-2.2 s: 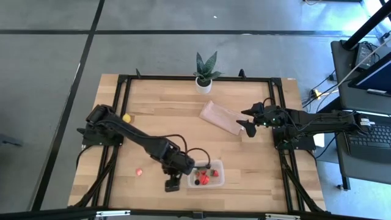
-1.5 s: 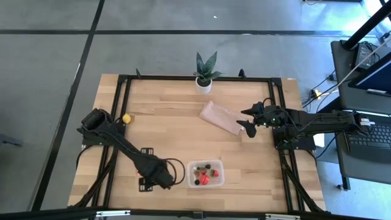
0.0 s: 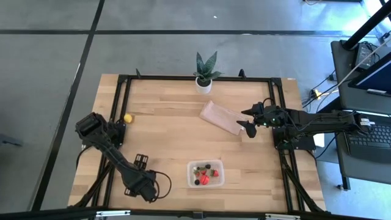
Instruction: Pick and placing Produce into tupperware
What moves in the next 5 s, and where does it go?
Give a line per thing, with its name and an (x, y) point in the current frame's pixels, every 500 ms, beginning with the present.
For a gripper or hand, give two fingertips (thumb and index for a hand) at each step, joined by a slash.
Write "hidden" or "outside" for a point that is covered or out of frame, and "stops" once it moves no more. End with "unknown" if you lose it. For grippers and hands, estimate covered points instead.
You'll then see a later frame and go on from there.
small pink-red fruit: hidden hidden hidden hidden (207, 156) (208, 167) hidden hidden (207, 172) stops
robot's left gripper: (139, 169)/(136, 178) (141, 169)/(139, 177) (139, 172)/(138, 177) (159, 166)/(158, 171) (205, 152)/(205, 157) (211, 165)/(210, 169) (206, 169)/(206, 173) (206, 169)/(206, 173) (207, 167)/(206, 174) (202, 151)/(201, 160) (191, 110)/(193, 119)

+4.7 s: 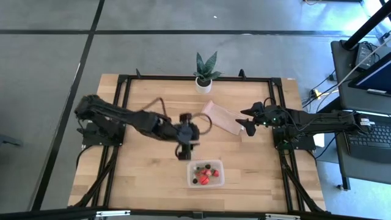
robot's left gripper: (200, 134)/(200, 143) (180, 101)/(185, 113) (165, 96)/(175, 109) (146, 104)/(161, 111) (125, 116)/(141, 119) (124, 118)/(139, 119) (121, 118)/(135, 119) (120, 118)/(135, 118) (126, 117)/(139, 116) (122, 117)/(135, 117) (122, 118)/(135, 119)
robot's right gripper: (236, 120)/(240, 112) (234, 118)/(239, 110) (234, 117)/(238, 108) (234, 113)/(238, 104) (235, 109)/(239, 101) stops

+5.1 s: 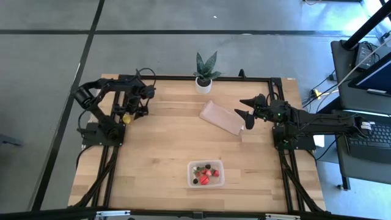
yellow lemon: (127, 119) (127, 119) (128, 119) (128, 119) (146, 120) (185, 121) (202, 138) hidden hidden hidden hidden
robot's left gripper: (122, 119)/(134, 120) (123, 120)/(133, 121) (124, 119)/(132, 120) (124, 119)/(132, 120) (141, 120)/(148, 122) (182, 122)/(186, 123) (212, 130)/(212, 137) (204, 156)/(204, 165) (201, 164)/(202, 172) stops
robot's right gripper: (235, 110)/(239, 101) (235, 110)/(239, 101) (235, 110)/(239, 101) (235, 110)/(239, 101) (235, 110)/(239, 101) (234, 110)/(239, 102) (234, 111)/(238, 103) (234, 112)/(238, 105) (235, 117)/(239, 110) stops

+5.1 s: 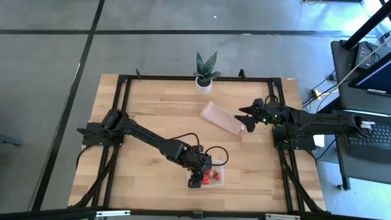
robot's left gripper: (205, 166)/(204, 176) (216, 128)/(216, 142) (197, 76)/(202, 91) (161, 49)/(169, 64) (140, 57)/(149, 69) (130, 75)/(139, 84) (129, 82)/(138, 90) (138, 90)/(146, 97) stops
robot's right gripper: (235, 117)/(239, 110) (238, 107)/(240, 96) (252, 83)/(260, 71) (251, 63)/(262, 53) (266, 65)/(279, 57) (269, 78)/(280, 72) (266, 84)/(276, 80) (263, 85)/(272, 82) (262, 86)/(270, 82) (259, 89)/(268, 86) (259, 89)/(268, 86)

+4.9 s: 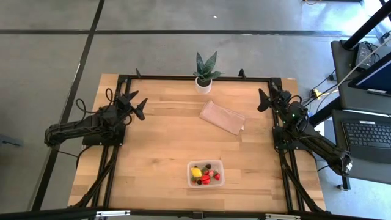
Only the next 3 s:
human hand: outside outside outside outside (369, 211)/(368, 204) (356, 188)/(357, 177) (348, 172)/(349, 159)

